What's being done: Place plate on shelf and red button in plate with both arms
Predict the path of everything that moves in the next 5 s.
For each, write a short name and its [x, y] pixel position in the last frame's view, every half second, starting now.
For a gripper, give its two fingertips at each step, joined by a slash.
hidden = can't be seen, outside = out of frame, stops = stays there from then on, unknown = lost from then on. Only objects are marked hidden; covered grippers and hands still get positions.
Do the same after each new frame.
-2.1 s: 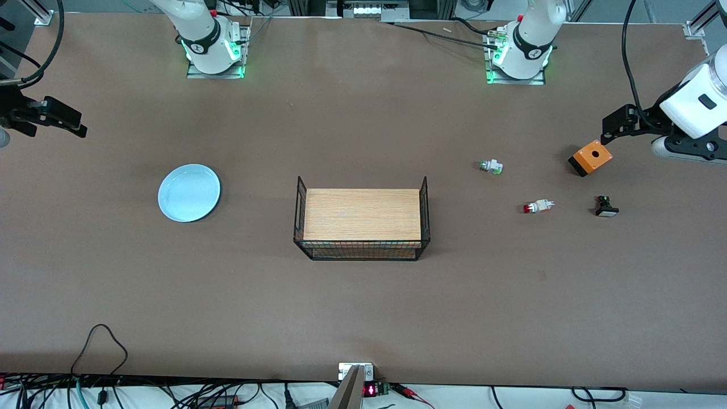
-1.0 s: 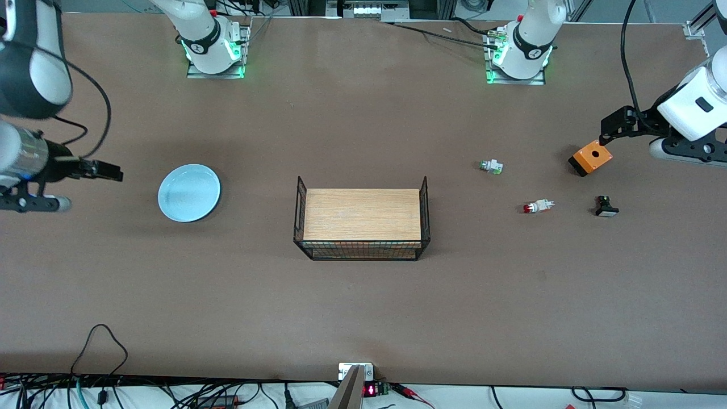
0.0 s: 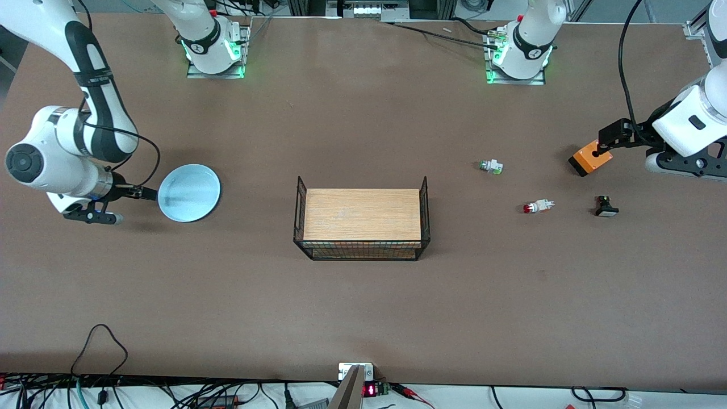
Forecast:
light blue plate: [189, 192] [189, 192] [189, 192] [190, 192] [186, 189] [177, 184] [199, 180] [257, 176] [319, 171] [339, 189] [350, 197]
robot's right gripper: [122, 193]/[152, 197] [136, 189]/[165, 192] [150, 187]/[169, 189] [161, 188]/[162, 188] [157, 185]/[158, 185] [133, 174]/[134, 175] [163, 162]/[164, 163] [231, 142]/[232, 143] [297, 137]/[297, 138] [316, 156]/[317, 157] [331, 166]/[332, 167]

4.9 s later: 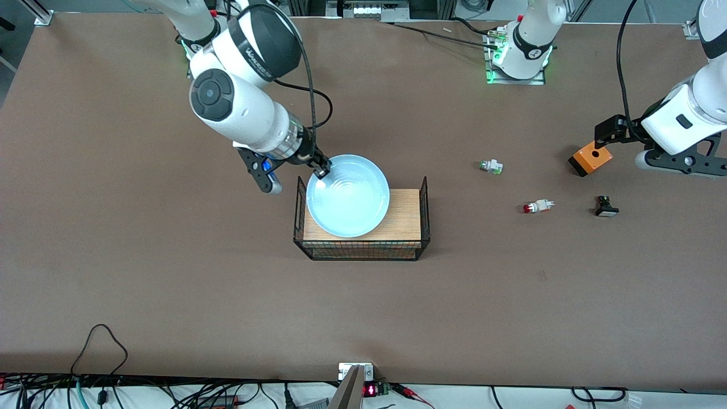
light blue plate: [348, 195] [358, 202] [359, 207] stops
red button with white body: [538, 206] [538, 206] [538, 206] [538, 206] [538, 206] [538, 206] [538, 206] [542, 200] [545, 195] [549, 190] [476, 179]
robot's left gripper: [598, 145]/[643, 151] [598, 145]/[643, 151] [596, 148]/[640, 155] [587, 153]/[626, 169] [567, 172]/[590, 199] [549, 183]/[564, 211] [540, 188]/[551, 214] [542, 199]/[548, 217] [541, 204]/[544, 213] [554, 179]/[560, 190] [480, 156]/[492, 164]
robot's right gripper: [327, 164]/[327, 165] [337, 172]/[338, 173] [337, 180]/[338, 181] [323, 177]/[335, 197] [246, 163]/[276, 183] [142, 182]/[180, 193] [73, 180]/[114, 183] [64, 165]/[107, 166] [57, 151]/[102, 151] stops

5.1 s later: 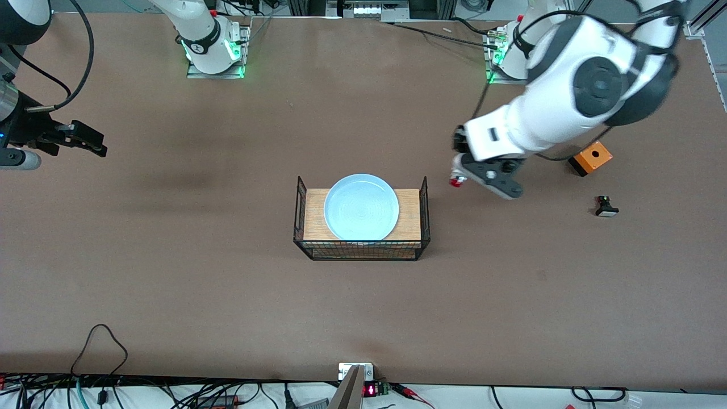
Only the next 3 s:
red button with white body: [460, 176] [378, 207] [366, 215] stops
robot's left gripper: [456, 157]/[468, 164] [375, 190]/[386, 196] [359, 199]/[376, 208] [391, 176]/[426, 192] [495, 154]/[539, 159] [567, 164]/[613, 163] [594, 156]/[640, 159]

